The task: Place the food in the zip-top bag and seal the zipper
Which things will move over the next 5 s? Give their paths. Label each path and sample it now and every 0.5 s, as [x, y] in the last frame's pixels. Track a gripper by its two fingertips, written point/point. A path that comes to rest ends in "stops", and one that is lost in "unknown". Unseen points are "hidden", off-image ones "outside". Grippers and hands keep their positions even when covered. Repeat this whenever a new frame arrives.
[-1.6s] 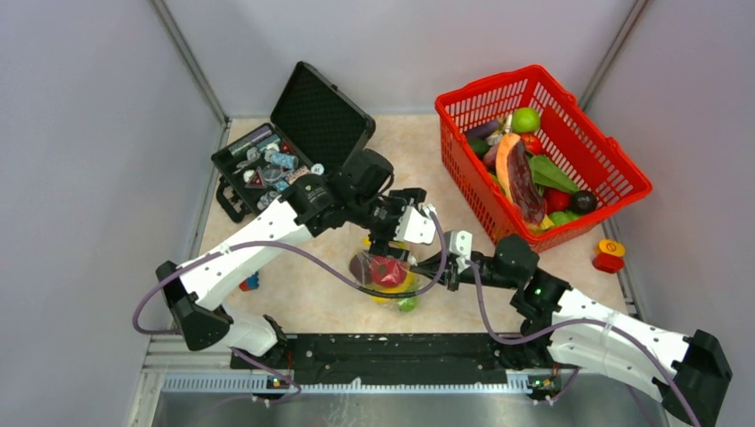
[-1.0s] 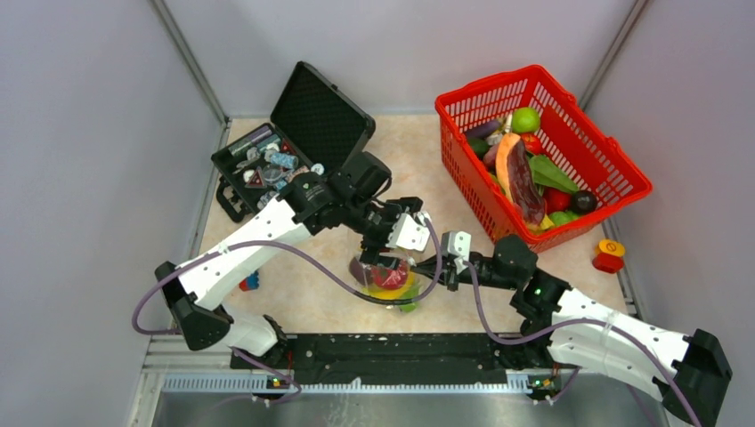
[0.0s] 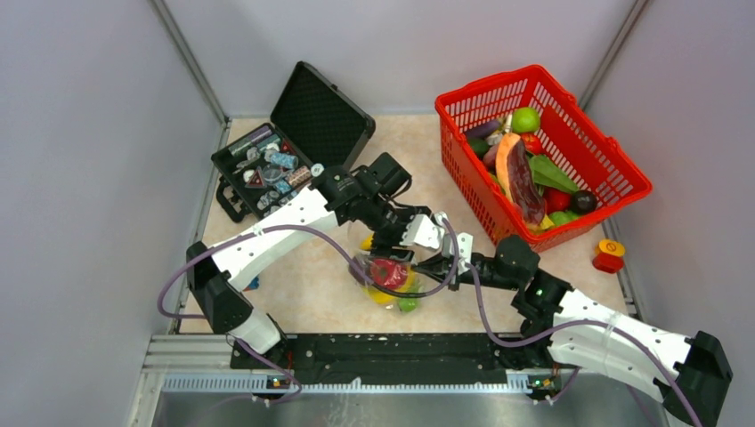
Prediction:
robot's left gripper: [413, 238]/[403, 263] [407, 249]/[407, 250] [402, 244]/[402, 244] [407, 246]/[407, 246] [409, 252]/[409, 252] [406, 253]/[406, 253] [404, 253]/[404, 254] [403, 242]/[405, 269] [419, 255]/[419, 266] [415, 256]/[415, 262] [414, 259]/[414, 260]
robot's right gripper: [410, 267]/[411, 266] [411, 263]/[411, 262] [414, 262]/[421, 244] [414, 261]/[422, 238] [406, 261]/[410, 246] [407, 255]/[408, 250] [404, 254]/[404, 254] stops

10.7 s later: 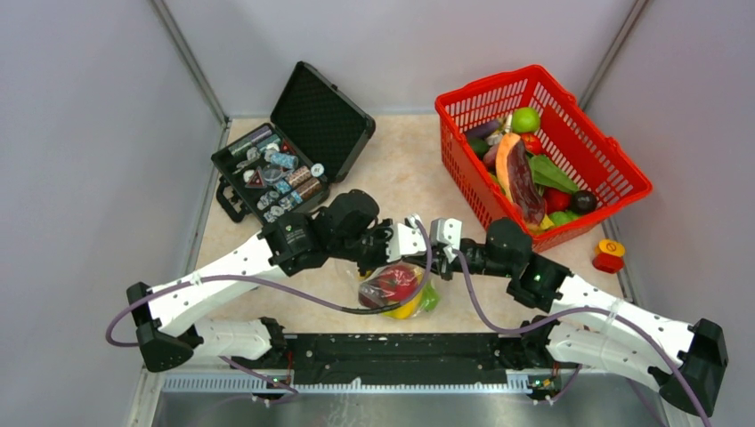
robot's left gripper: [396, 258]/[396, 259] [387, 257]/[387, 258] [393, 258]/[393, 259] [394, 259]/[394, 260] [392, 257]/[392, 258] [370, 255]/[371, 256] [365, 254]/[365, 256] [375, 257]/[375, 258] [378, 257]/[378, 258] [373, 255]/[373, 256] [361, 256]/[362, 257]
robot's right gripper: [403, 257]/[403, 257] [404, 258]/[404, 257] [400, 269]/[402, 251] [398, 261]/[399, 258] [400, 258]/[400, 257] [404, 253]/[404, 252] [404, 260]/[408, 246] [397, 260]/[402, 237] [395, 257]/[395, 252] [402, 250]/[402, 249] [410, 249]/[410, 249]

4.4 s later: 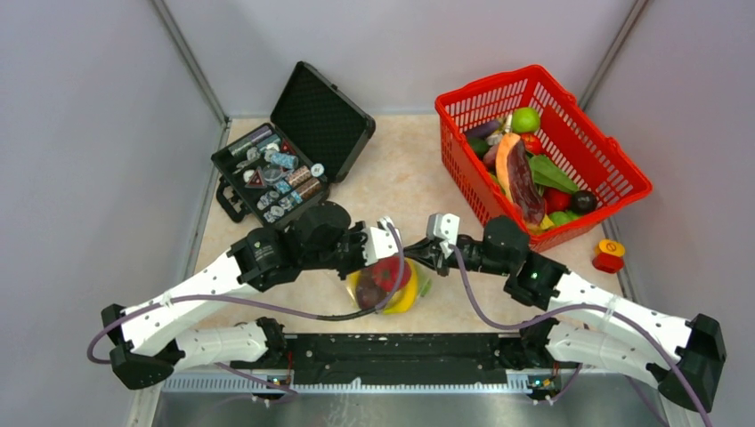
robot's left gripper: [374, 255]/[374, 256] [362, 256]/[363, 257] [357, 254]/[358, 256] [356, 253]/[356, 254] [354, 252]/[354, 253] [353, 252]/[354, 253] [350, 250]/[350, 252] [346, 249]/[347, 251] [338, 251]/[339, 252] [335, 249]/[335, 251] [318, 236]/[329, 252]
robot's right gripper: [400, 250]/[401, 249] [409, 250]/[409, 249] [410, 248]/[411, 247] [411, 247]/[411, 246] [412, 245]/[412, 244] [413, 244]/[413, 244] [415, 244]/[415, 243] stops

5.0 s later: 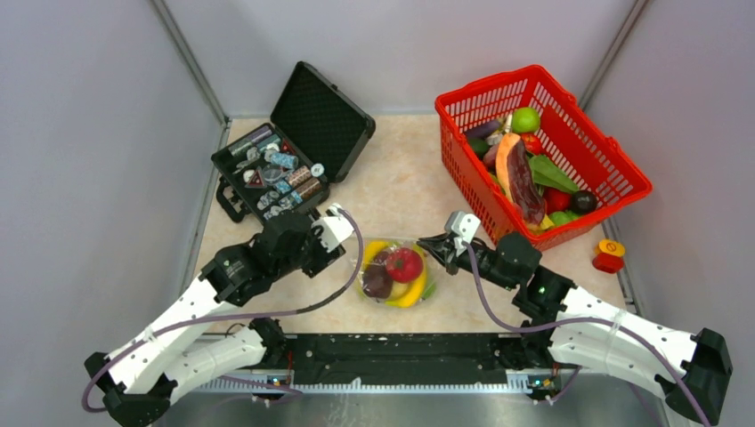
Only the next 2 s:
clear zip-top bag of toy food: [392, 270] [391, 268] [389, 252] [395, 234] [396, 234]
robot's left gripper: [314, 232]/[328, 253] [283, 203]/[319, 224] [280, 195]/[319, 207] [277, 197]/[315, 202] [264, 197]/[298, 188]
robot's right gripper: [418, 240]/[418, 239] [415, 240]/[415, 240] [398, 228]/[411, 211] [404, 198]/[430, 178] [428, 179]/[457, 167]

